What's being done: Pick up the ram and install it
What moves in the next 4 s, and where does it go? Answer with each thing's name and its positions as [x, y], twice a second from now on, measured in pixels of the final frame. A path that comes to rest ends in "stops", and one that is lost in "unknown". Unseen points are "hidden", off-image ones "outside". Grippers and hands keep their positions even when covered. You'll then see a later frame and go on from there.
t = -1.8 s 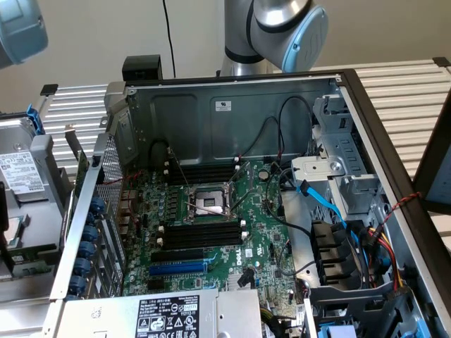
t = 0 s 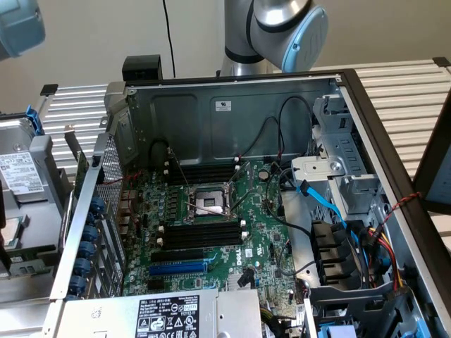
green RAM stick: [11, 270] [10, 270] [9, 269] [8, 269] [6, 264] [5, 258] [4, 253] [3, 244] [2, 230]

